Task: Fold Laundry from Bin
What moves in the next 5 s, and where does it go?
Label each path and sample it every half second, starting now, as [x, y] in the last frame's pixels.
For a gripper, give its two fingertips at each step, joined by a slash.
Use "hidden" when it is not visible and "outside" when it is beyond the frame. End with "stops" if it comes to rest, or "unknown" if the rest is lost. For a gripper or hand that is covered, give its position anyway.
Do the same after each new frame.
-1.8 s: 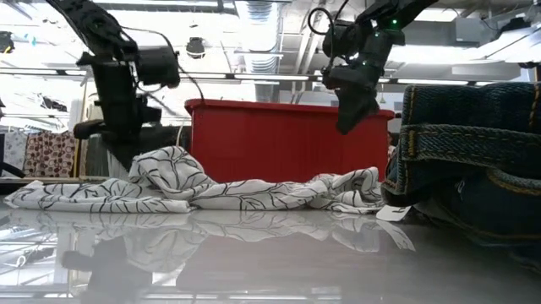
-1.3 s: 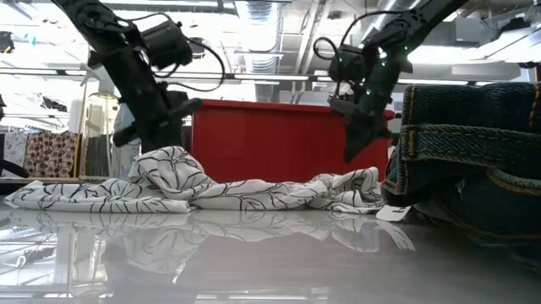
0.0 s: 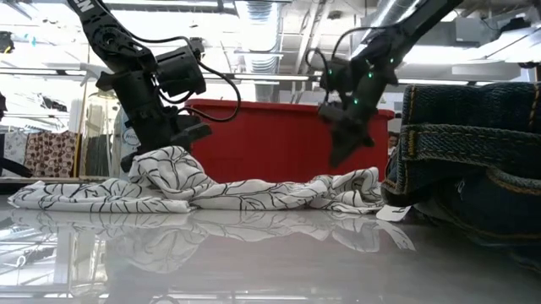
robot's right gripper: [325, 163]/[327, 164] [325, 188]/[335, 193] [334, 167]/[334, 167] [341, 176]/[347, 179] [346, 190]/[348, 190] [364, 160]/[365, 160] [379, 164]/[389, 162] [386, 173]/[392, 172] [389, 177]/[389, 177] [410, 191]/[410, 191] [404, 162]/[406, 161]

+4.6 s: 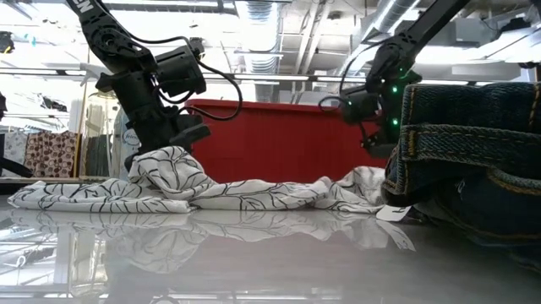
robot's left gripper: [179, 200]/[179, 200] [193, 181]/[193, 181] [186, 103]/[186, 103] [135, 184]/[135, 184] [94, 214]/[94, 214] [86, 211]/[86, 211] [96, 209]/[96, 209] [103, 207]/[103, 207] [128, 198]/[128, 198] [148, 108]/[148, 108] [78, 154]/[69, 150]
robot's right gripper: [415, 189]/[415, 189] [390, 153]/[392, 153] [384, 153]/[384, 153] [413, 187]/[413, 187] [441, 200]/[441, 200] [407, 159]/[407, 159] [386, 148]/[386, 148] [419, 185]/[420, 185] [402, 183]/[402, 183] [365, 145]/[365, 145] [370, 141]/[372, 144]

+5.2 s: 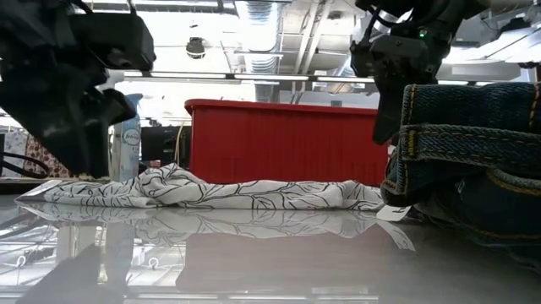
robot's left gripper: [102, 173]/[85, 170] [142, 169]/[131, 172] [130, 192]/[119, 197] [129, 205]/[128, 205] [130, 205]/[130, 205] [132, 204]/[132, 204] [133, 203]/[133, 203] stops
robot's right gripper: [370, 141]/[373, 144] [367, 142]/[370, 145] [368, 142]/[371, 145] [373, 137]/[375, 141] [364, 167]/[361, 171] [392, 218]/[388, 220] [406, 180]/[401, 180] [398, 205]/[391, 204] [368, 195]/[366, 195] [373, 206]/[373, 204] [378, 213]/[378, 211]

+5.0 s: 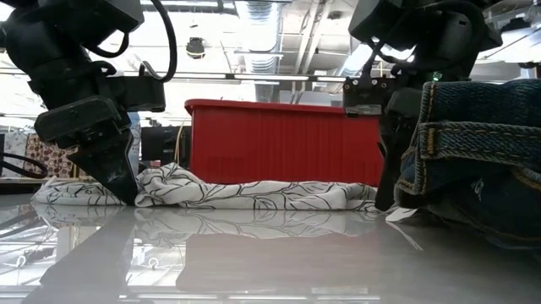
white leaf-print garment: [233, 193] [233, 193] [232, 193] [209, 184] [194, 176] [187, 174] [186, 175] [190, 175] [192, 175] [191, 175] [184, 173]
folded blue jeans: [490, 161] [490, 161] [490, 161] [490, 158] [460, 166] [449, 171] [452, 173] [462, 175] [475, 172] [463, 181] [427, 170]
robot's left gripper: [136, 201]/[136, 201] [136, 201]/[136, 201] [128, 198]/[128, 198] [137, 141]/[137, 141] [123, 113]/[123, 113] [130, 95]/[130, 95] [125, 97]/[125, 97] [124, 95]/[124, 95] [126, 94]/[126, 94] stops
robot's right gripper: [378, 213]/[378, 211] [390, 242]/[389, 238] [392, 218]/[392, 218] [389, 181]/[388, 181] [371, 137]/[371, 137] [406, 178]/[406, 178] [362, 140]/[362, 140] [400, 178]/[400, 178] [327, 144]/[327, 145] [407, 185]/[407, 185] [340, 135]/[340, 135]

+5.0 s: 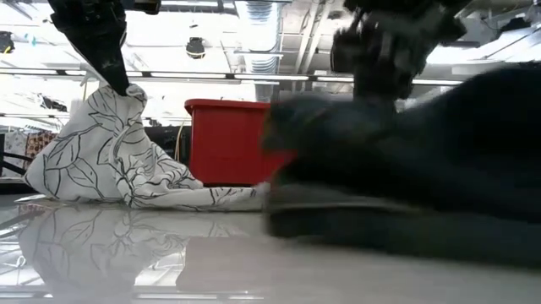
white leaf-print garment: [184, 173] [194, 175] [188, 171] [188, 173] [188, 174] [188, 175] [189, 175] [191, 175] [193, 174] [195, 174] [199, 172]
folded blue jeans: [427, 170] [469, 185] [413, 179] [414, 178] [415, 177] [416, 177] [444, 193] [478, 187] [475, 186] stops
robot's left gripper: [128, 93]/[128, 93] [125, 92]/[125, 92] [122, 93]/[122, 93] [120, 94]/[120, 94] [121, 93]/[121, 93] [124, 93]/[124, 93] [125, 92]/[125, 92] [128, 92]/[128, 92] [131, 90]/[131, 90] [139, 87]/[139, 87] [125, 107]/[125, 107]
robot's right gripper: [340, 135]/[340, 135] [432, 161]/[431, 161] [348, 127]/[348, 127] [363, 148]/[363, 148] [335, 120]/[337, 138] [373, 123]/[368, 133] [496, 176]/[496, 176] outside [454, 32]/[452, 34] [370, 120]/[364, 126] [399, 207]/[387, 209]

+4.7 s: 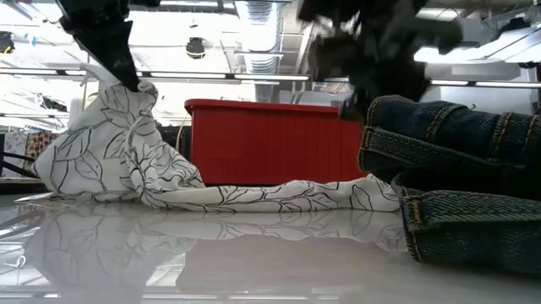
white leaf-print garment: [195, 175] [202, 171] [214, 163] [249, 144] [249, 151] [249, 159] [247, 168] [242, 176] [238, 184] [237, 191] [237, 191]
robot's left gripper: [138, 90]/[138, 90] [121, 109]/[121, 109] [153, 64]/[153, 64] [129, 50]/[129, 50] [112, 48]/[112, 48] [144, 75]/[144, 75] [154, 107]/[154, 107] [159, 131]/[159, 131] [153, 137]/[154, 137] [153, 143]/[160, 147] [201, 137]/[203, 138]
robot's right gripper: [378, 159]/[369, 166] [394, 205]/[392, 205] [397, 144]/[397, 144] [449, 80]/[448, 81] [446, 89]/[445, 89] [383, 118]/[383, 118] [365, 138]/[365, 138] [357, 162]/[357, 162] [349, 158]/[348, 158] [350, 146]/[348, 153] [366, 155]/[352, 159]

